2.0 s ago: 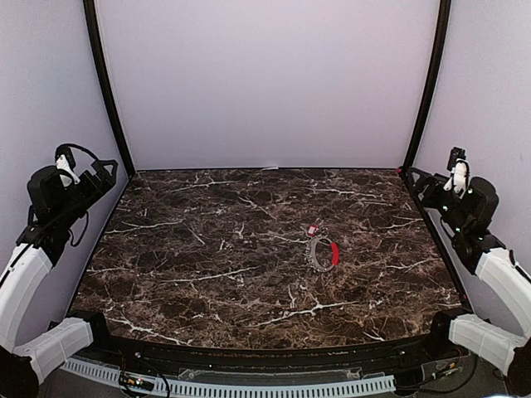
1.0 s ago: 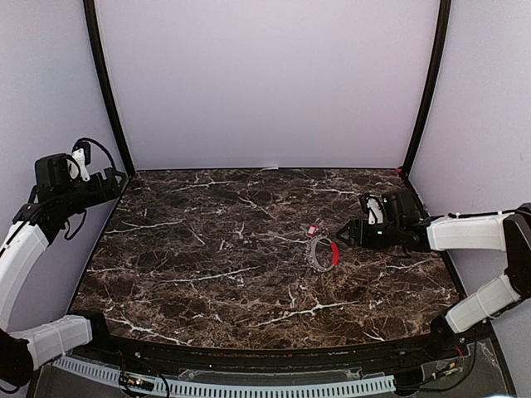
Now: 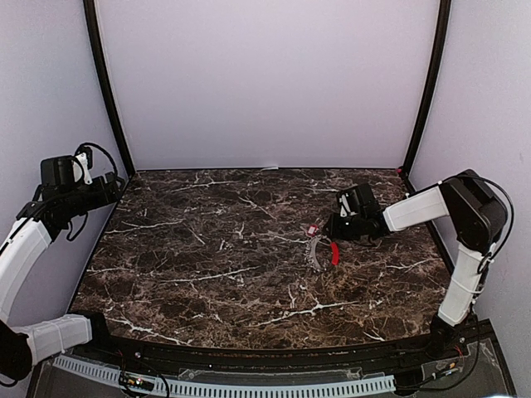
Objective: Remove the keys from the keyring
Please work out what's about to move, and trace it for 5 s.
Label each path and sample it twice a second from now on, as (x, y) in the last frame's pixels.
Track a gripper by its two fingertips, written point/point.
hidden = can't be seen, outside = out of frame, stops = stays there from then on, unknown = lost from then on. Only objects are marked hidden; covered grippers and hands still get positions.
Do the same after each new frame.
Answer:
large metal keyring with red grip: (323, 254) (323, 254) (323, 254) (324, 251) (323, 216) (305, 221) (287, 242) (275, 254) (270, 263) (260, 261) (259, 267)
key with red tag: (313, 229) (312, 230) (312, 230) (312, 232) (322, 227) (312, 238) (288, 285) (278, 296) (283, 304) (290, 271) (287, 274)
left gripper: (124, 180)/(123, 187) (125, 181)/(124, 187) (125, 181)/(124, 187) (120, 179)/(119, 187) (153, 188)/(152, 195) (223, 216)/(225, 221) (252, 209)/(258, 229) (266, 209)/(268, 237) (271, 226)/(273, 253) (266, 237)/(268, 252) (271, 246)/(271, 249)
right gripper: (323, 229)/(326, 237) (321, 231)/(324, 237) (321, 232)/(324, 236) (327, 224)/(328, 227) (320, 200)/(321, 203) (306, 198)/(307, 201) (287, 210)/(288, 213) (275, 223)/(276, 226) (267, 228)/(268, 232) stops

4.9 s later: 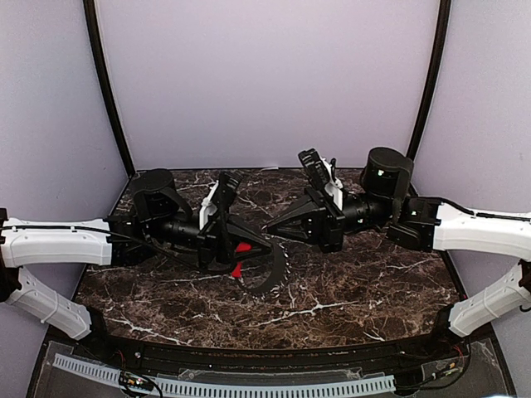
large metal keyring with red grip: (260, 267) (257, 264) (253, 255) (244, 247) (241, 253) (241, 258) (239, 257) (234, 252) (237, 255) (246, 266) (266, 265)
key with red tag: (287, 274) (286, 274) (281, 265) (274, 261) (270, 273) (270, 274) (273, 270) (276, 262) (281, 259) (283, 264) (283, 257)
left gripper: (271, 246)/(271, 250) (270, 240)/(270, 244) (268, 229)/(268, 232) (261, 216)/(261, 220) (259, 225)/(258, 229) (260, 230)/(259, 234) (258, 229)/(257, 234) (253, 226)/(253, 230) (253, 230)/(253, 234) (255, 246)/(254, 251) (251, 248)/(251, 258)
right gripper: (265, 227)/(265, 231) (280, 215)/(283, 237) (292, 223)/(296, 252) (289, 250)/(293, 277) (277, 248)/(278, 276) (275, 252)/(273, 275) (276, 254)/(273, 269) (277, 253)/(277, 259) (281, 251)/(281, 255) (283, 257)/(283, 260) (283, 250)/(283, 253)

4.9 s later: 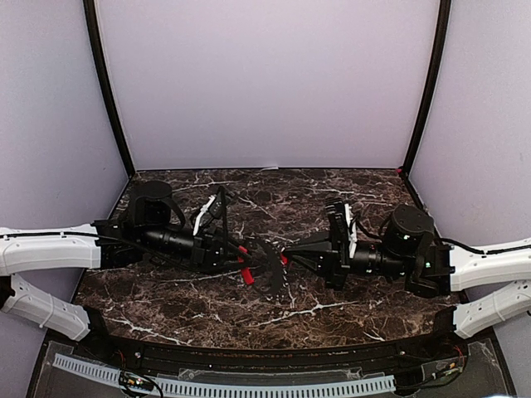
large metal keyring with red grip: (264, 267) (283, 255) (280, 256) (278, 257) (277, 256) (277, 255) (276, 255) (274, 255) (276, 255) stops
left gripper: (251, 253)/(251, 263) (251, 217)/(251, 222) (269, 239)/(269, 243) (277, 245)/(276, 249) (277, 243)/(275, 248) (279, 244)/(278, 249) (278, 243)/(277, 248) (277, 243)/(276, 248) (277, 241)/(276, 246) (277, 237)/(276, 241) (276, 233)/(275, 237)
right gripper: (283, 250)/(283, 254) (280, 244)/(280, 247) (278, 243)/(278, 246) (279, 242)/(279, 246) (279, 241)/(279, 244) (279, 241)/(279, 245) (279, 243)/(279, 246) (279, 244)/(279, 247) (281, 245)/(281, 248) (281, 245)/(281, 248) (284, 241)/(284, 244)

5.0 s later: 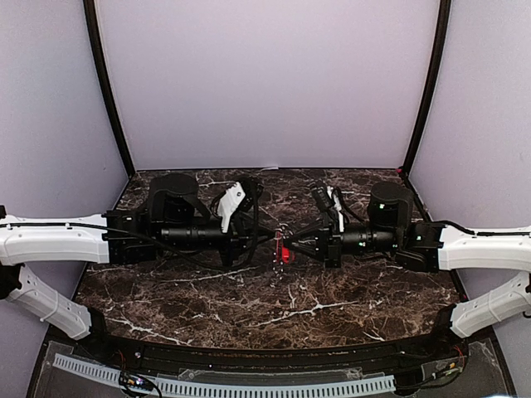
large metal keyring with red grip: (280, 254) (279, 250) (270, 250) (265, 250) (274, 256) (281, 262) (278, 264) (282, 267) (292, 282) (304, 287) (300, 294)
key with red tag: (285, 253) (287, 252) (288, 253) (286, 255) (287, 255) (287, 253) (287, 253) (294, 261) (300, 268) (307, 275) (312, 277)
left gripper: (275, 233)/(275, 236) (279, 229)/(278, 232) (280, 230)/(280, 234) (279, 232)/(278, 235) (279, 238)/(278, 242) (275, 245)/(274, 249) (266, 245)/(269, 254) (263, 233)/(274, 260) (286, 247)/(289, 272) (302, 256)/(301, 281) (307, 253)/(307, 285)
right gripper: (284, 240)/(284, 244) (285, 239)/(285, 242) (285, 240)/(285, 244) (283, 243)/(283, 246) (283, 242)/(283, 246) (283, 242)/(283, 245) (286, 242)/(286, 245) (292, 249)/(292, 252) (299, 256)/(300, 260) (306, 263)/(307, 266) (310, 264)/(311, 268)

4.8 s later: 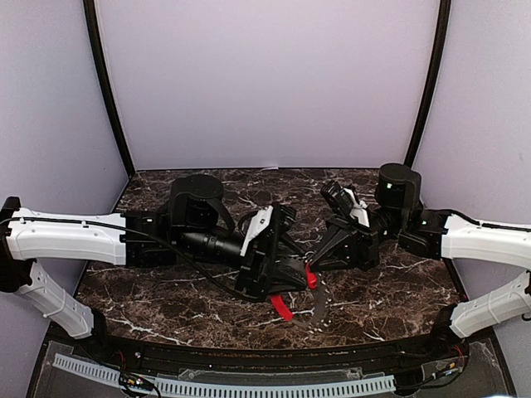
large metal keyring with red grip: (300, 295) (300, 290) (301, 284) (301, 288) (301, 290) (300, 294) (298, 298) (296, 296) (292, 294) (286, 292) (279, 291)
left gripper: (306, 255)/(306, 285) (308, 247)/(309, 284) (301, 244)/(302, 273) (307, 253)/(308, 277) (310, 260)/(312, 278) (310, 271)/(311, 280) (308, 278)/(308, 283) (306, 274)/(306, 277) (301, 270)/(301, 273) (295, 268)/(295, 271) (289, 265)/(288, 269)

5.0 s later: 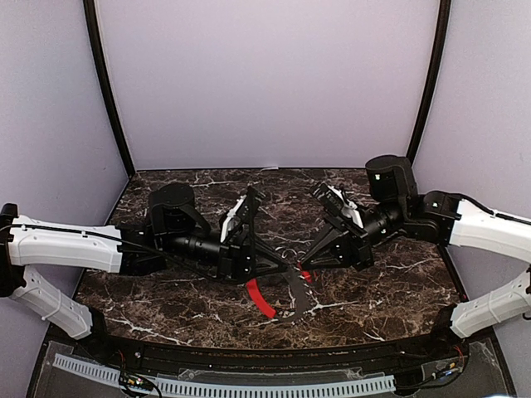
large metal keyring with red grip: (279, 291) (271, 292) (267, 295) (263, 297) (264, 287) (260, 275) (256, 269) (257, 277) (260, 264) stops
key with red tag: (304, 274) (299, 272) (296, 279) (293, 285) (290, 274) (286, 263) (277, 257) (272, 268) (277, 247) stops
left gripper: (289, 265)/(288, 269) (283, 262)/(282, 265) (280, 267)/(279, 270) (277, 271)/(275, 274) (274, 261)/(273, 264) (270, 250)/(269, 253) (266, 245)/(265, 248) (264, 252)/(263, 255) (265, 235)/(264, 238) stops
right gripper: (300, 264)/(301, 267) (294, 262)/(295, 266) (289, 269)/(291, 273) (285, 275)/(286, 278) (281, 265)/(283, 268) (276, 254)/(278, 257) (269, 246)/(271, 250) (264, 257)/(266, 261) (283, 245)/(285, 264) (275, 239)/(277, 253) (266, 233)/(267, 242)

